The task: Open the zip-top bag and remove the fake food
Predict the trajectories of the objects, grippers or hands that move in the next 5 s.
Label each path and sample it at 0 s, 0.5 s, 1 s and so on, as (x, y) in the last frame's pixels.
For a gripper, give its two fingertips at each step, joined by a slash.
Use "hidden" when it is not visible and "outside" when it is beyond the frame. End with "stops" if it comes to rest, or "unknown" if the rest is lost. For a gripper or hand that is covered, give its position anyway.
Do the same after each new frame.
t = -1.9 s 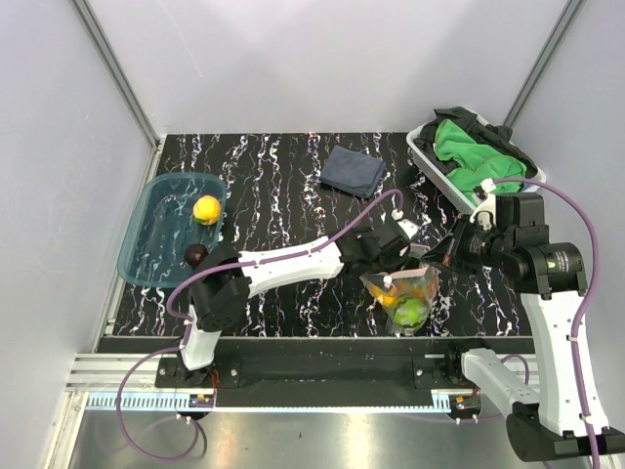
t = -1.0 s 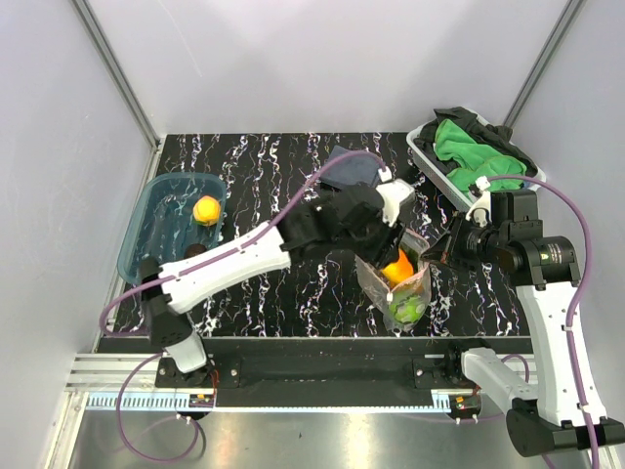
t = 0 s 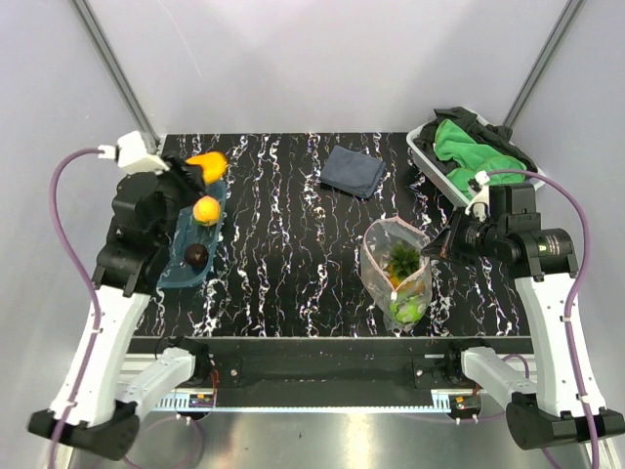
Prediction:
orange-yellow toy mango: (204, 167) (177, 200) (171, 214) (169, 211) stops
robot's left gripper: (184, 173)/(201, 166) (157, 208)/(166, 195) (157, 218)/(162, 205) (162, 213)/(174, 187) (367, 215)/(378, 218) (408, 246)/(408, 246) (403, 260)/(403, 261) (409, 264)/(412, 268) (402, 266)/(409, 272) (392, 266)/(404, 277) (399, 269)/(399, 269)

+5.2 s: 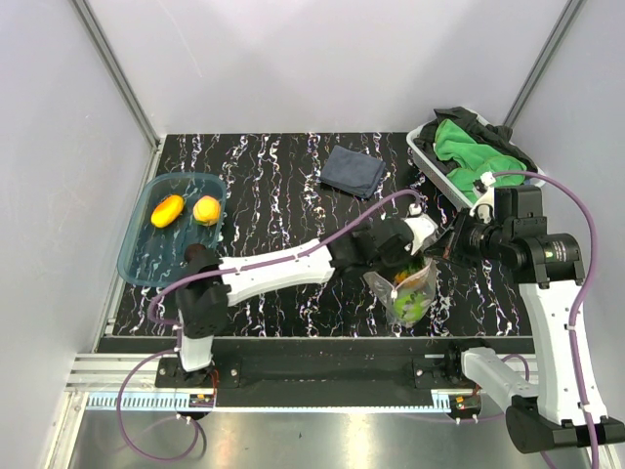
clear zip-top bag: (402, 277) (401, 274) (401, 276) (400, 284) (391, 274) (384, 266) (392, 261) (388, 260) (369, 274) (388, 259) (385, 249)
toy pineapple: (410, 270) (408, 264) (407, 265) (408, 265) (421, 231) (424, 225) (429, 225) (417, 225) (429, 243) (427, 229) (428, 221)
small green toy watermelon: (410, 305) (396, 291) (393, 289) (392, 295) (368, 288) (354, 271) (363, 272) (352, 270) (340, 290) (356, 270) (349, 257)
robot's left gripper: (399, 267)/(399, 267) (397, 259)/(397, 259) (394, 260)/(394, 260) (402, 273)/(402, 273) (411, 223)/(411, 223) (419, 215)/(419, 215) (424, 220)/(424, 220) (403, 220)/(403, 220) (429, 249)/(429, 249) (421, 232)/(421, 232) (420, 207)/(420, 207)
robot's right gripper: (427, 253)/(427, 253) (437, 252)/(437, 252) (441, 250)/(441, 250) (438, 246)/(438, 246) (441, 259)/(441, 259) (442, 257)/(442, 257) (454, 247)/(454, 247) (452, 250)/(452, 250) (449, 251)/(449, 251) (457, 248)/(457, 248) (454, 249)/(454, 249)

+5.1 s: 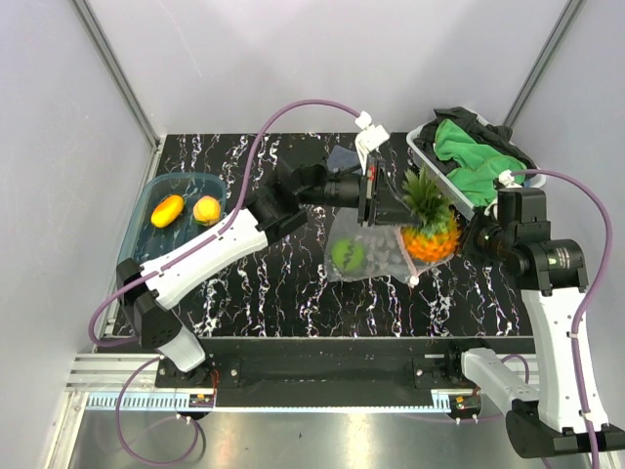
clear zip-top bag: (384, 247) (362, 271) (351, 280) (356, 269) (383, 245) (389, 235) (383, 267) (354, 269) (371, 259) (391, 259) (395, 261)
toy pineapple: (429, 220) (422, 241) (425, 261) (426, 274) (427, 284) (422, 272) (403, 217) (411, 193) (369, 186) (277, 173) (191, 211)
small green toy watermelon: (347, 255) (334, 288) (329, 299) (333, 278) (357, 243) hidden (357, 297) (316, 298) (350, 269) (370, 266) (373, 268)
robot's left gripper: (422, 220)/(422, 220) (416, 254)/(416, 254) (418, 281)/(418, 281) (408, 289)/(408, 289) (417, 307)/(417, 307) (399, 281)/(399, 281) (377, 224)/(377, 224) (401, 184)/(401, 184) (415, 171)/(415, 171) (290, 156)/(290, 156) (184, 207)/(184, 207)
robot's right gripper: (453, 247)/(453, 247) (428, 241)/(428, 241) (418, 242)/(418, 242) (407, 237)/(407, 237) (423, 230)/(423, 230) (447, 227)/(447, 227) (451, 233)/(451, 233) (418, 249)/(418, 249) (415, 243)/(415, 243) (435, 245)/(435, 245) (434, 254)/(434, 254)

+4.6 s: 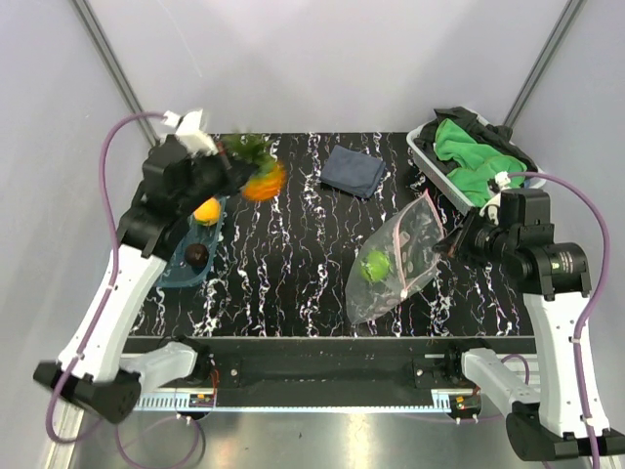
clear zip-top bag: (395, 259) (394, 262) (394, 261) (394, 257) (400, 257) (399, 257) (396, 258) (391, 257) (390, 259) (388, 266) (377, 265)
toy pineapple: (256, 170) (176, 222) (153, 239) stops
small green toy watermelon: (375, 266) (373, 269) (374, 269) (375, 269) (387, 269) (397, 269) (405, 274) (405, 281) (404, 281) (405, 286) (394, 282)
robot's left gripper: (256, 166)/(256, 166) (171, 211)/(171, 211) (132, 242)/(164, 225) (256, 200)/(285, 193) (393, 191)/(403, 196) (421, 212)/(424, 213) (400, 236)/(404, 236) (395, 229)/(399, 229) (396, 217)/(403, 214) (397, 226)/(399, 226) (372, 243)/(376, 243)
robot's right gripper: (436, 248)/(436, 248) (434, 255)/(434, 255) (435, 258)/(435, 258) (433, 247)/(433, 247) (434, 235)/(434, 235) (427, 231)/(427, 231) (417, 226)/(417, 226) (398, 226)/(398, 226) (397, 226)/(397, 226) (395, 227)/(395, 227) (391, 222)/(391, 222)

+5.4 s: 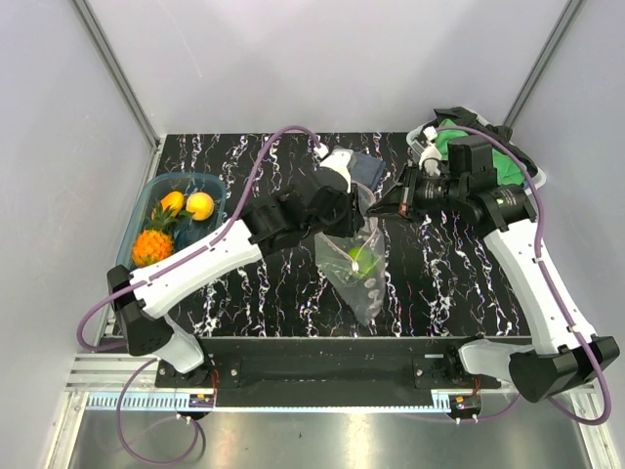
clear zip-top bag: (353, 252) (341, 260) (341, 269) (344, 277) (346, 283) (348, 284) (349, 281) (358, 271) (373, 273) (380, 272) (407, 261)
small green toy watermelon: (360, 262) (336, 273) (332, 276) (334, 277) (338, 280) (341, 281) (346, 278) (368, 265) (389, 251) (387, 235) (306, 162)
robot's left gripper: (355, 222)/(363, 223) (344, 230)/(352, 232) (335, 252)/(355, 258) (331, 265)/(353, 275) (331, 266)/(355, 278) (334, 269)/(358, 281) (338, 269)/(359, 281) (366, 250)/(387, 263) (387, 236)/(408, 245) (396, 213)/(413, 228) (280, 146)/(304, 145)
robot's right gripper: (369, 213)/(369, 213) (372, 231)/(372, 231) (374, 240)/(374, 240) (377, 248)/(377, 248) (379, 254)/(379, 254) (380, 256)/(380, 256) (387, 259)/(387, 259) (406, 254)/(406, 254) (417, 254)/(417, 254) (424, 256)/(424, 256) (452, 248)/(452, 248)

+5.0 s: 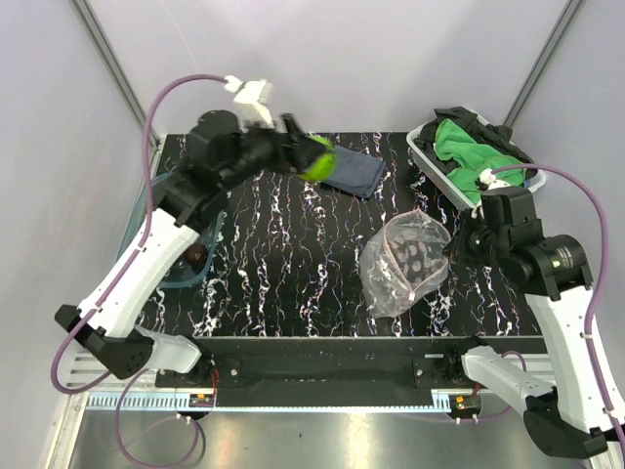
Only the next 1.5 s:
clear zip-top bag: (403, 263) (442, 244) (440, 261) (425, 264)
small green toy watermelon: (315, 158) (215, 196) (193, 223) (197, 229)
robot's left gripper: (303, 144)/(326, 147) (184, 198)/(207, 187) (179, 222)/(202, 215) (173, 218)/(205, 208)
robot's right gripper: (447, 251)/(447, 251) (478, 223)/(478, 223) (457, 253)/(457, 253) (426, 249)/(426, 249)

